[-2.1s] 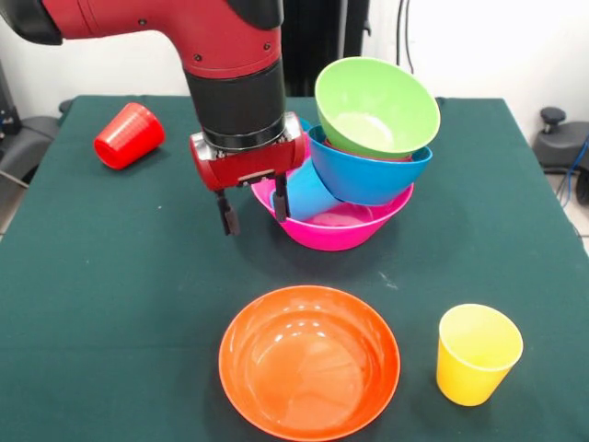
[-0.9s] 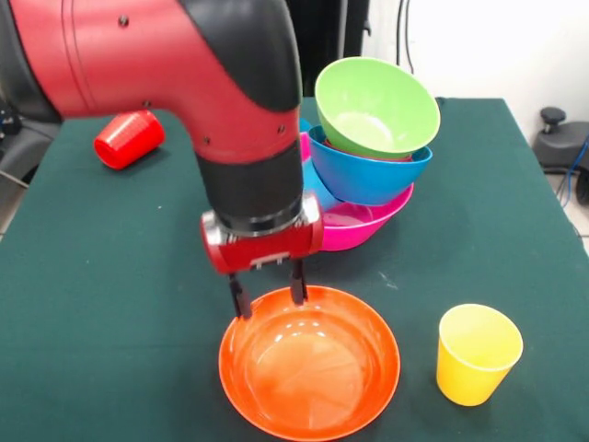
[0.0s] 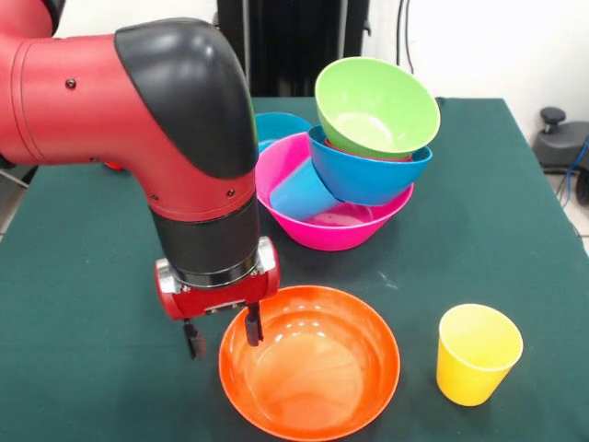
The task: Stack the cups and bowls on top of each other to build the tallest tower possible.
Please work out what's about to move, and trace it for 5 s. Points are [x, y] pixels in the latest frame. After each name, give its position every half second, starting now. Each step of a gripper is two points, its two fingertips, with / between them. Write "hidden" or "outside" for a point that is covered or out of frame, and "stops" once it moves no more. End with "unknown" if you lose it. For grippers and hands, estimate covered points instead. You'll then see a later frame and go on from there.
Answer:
orange shallow bowl: [309, 363] [309, 363] [296, 358] [273, 351] [282, 351] [309, 352] [334, 341] [347, 325] [352, 307] [347, 267] [387, 226]
gripper: [250, 348]/[209, 358] [250, 377]/[210, 385] [240, 393]/[200, 400] [234, 396]/[201, 402] [234, 397]/[208, 403] [241, 375]/[239, 376] [274, 346]/[274, 346] [281, 334]/[281, 334] [272, 308]/[272, 308] [261, 270]/[261, 270] [318, 209]/[318, 209]

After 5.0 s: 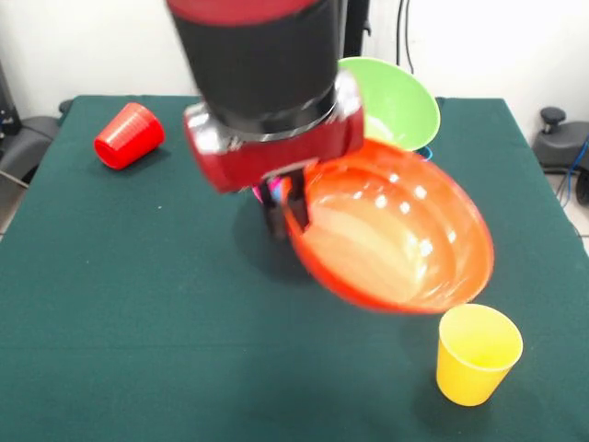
orange shallow bowl: [387, 226] [448, 145] [423, 122] [382, 116] [388, 106] [371, 85] [362, 83] [365, 85] [367, 79] [383, 78] [401, 76]
gripper: [297, 230]/[297, 230] [371, 155]/[371, 155] [345, 133]/[345, 133] [299, 128]/[299, 128] [317, 118]/[317, 118] [308, 94]/[308, 94] [292, 100]/[292, 100] [305, 97]/[305, 97] [306, 89]/[306, 89] [322, 89]/[322, 89] [348, 87]/[348, 87]

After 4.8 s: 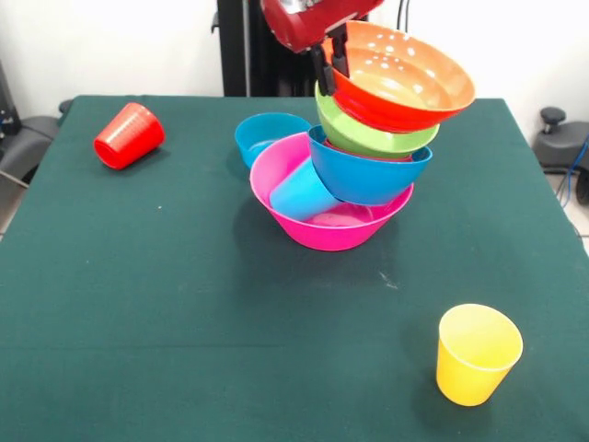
orange shallow bowl: [399, 76] [404, 76] [396, 85] [387, 89] [382, 90] [381, 90] [385, 89] [383, 88] stops
gripper: [341, 88]/[341, 88] [349, 88]/[349, 88] [341, 97]/[341, 97] [331, 101]/[331, 101] [328, 101]/[328, 101] [326, 101]/[326, 101] [333, 100]/[333, 100] [347, 94]/[331, 105] [349, 87]/[321, 104] [359, 61]/[326, 78] [438, 88]/[399, 108]

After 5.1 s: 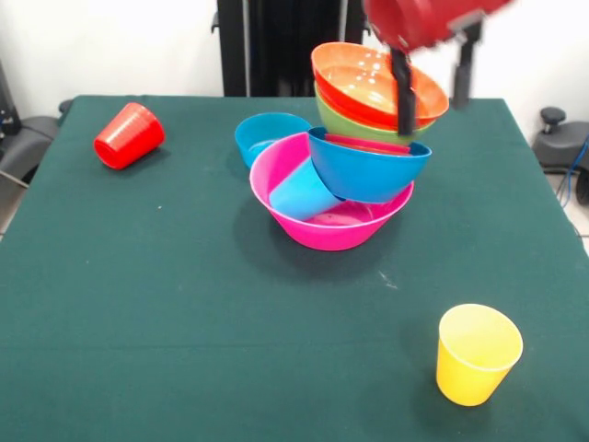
gripper: [407, 67]/[370, 86] [518, 205]/[476, 229] [472, 323]/[425, 346] [409, 358]/[361, 378] [447, 330]/[401, 352] [490, 313]/[445, 335] [455, 326]/[411, 346] [423, 332]/[382, 349] [432, 323]/[391, 341] [468, 318]/[429, 335] [499, 341]/[459, 355]

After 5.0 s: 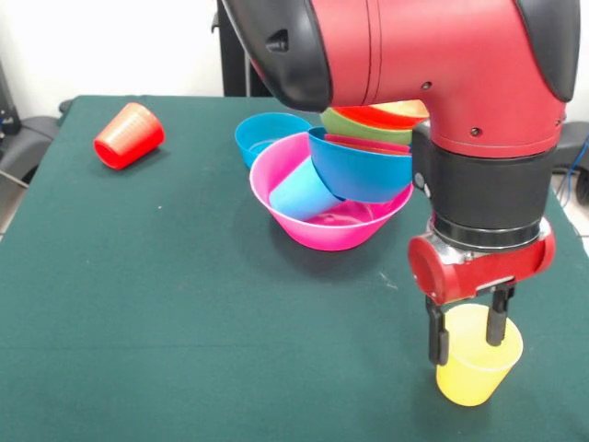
yellow cup: [478, 354] [478, 354] [478, 354] [478, 354] [478, 354] [478, 348] [480, 343] [490, 335] [507, 300] [473, 213] [395, 121]
gripper: [494, 346]/[454, 360] [453, 347]/[412, 359] [457, 346]/[417, 358] [481, 342]/[444, 354] [475, 342]/[439, 354] [460, 343]/[425, 354] [451, 352]/[417, 363] [462, 361]/[462, 361] [481, 330]/[481, 330] [442, 239]/[442, 239] [345, 144]/[345, 144]

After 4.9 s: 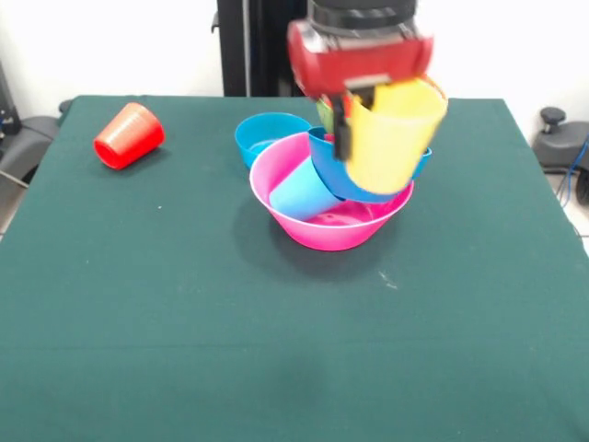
yellow cup: [395, 134] [395, 67] [439, 9] [423, 2] [401, 23] [386, 64] [382, 68] [374, 46] [371, 27] [387, 41] [400, 55]
gripper: [357, 161]/[357, 161] [357, 93]/[357, 93] [409, 34]/[409, 34] [396, 14]/[396, 14] [369, 53]/[369, 53] [359, 85]/[359, 85] [356, 90]/[356, 90] [349, 64]/[349, 64] [347, 45]/[347, 45] [363, 57]/[363, 57] [381, 77]/[381, 77]

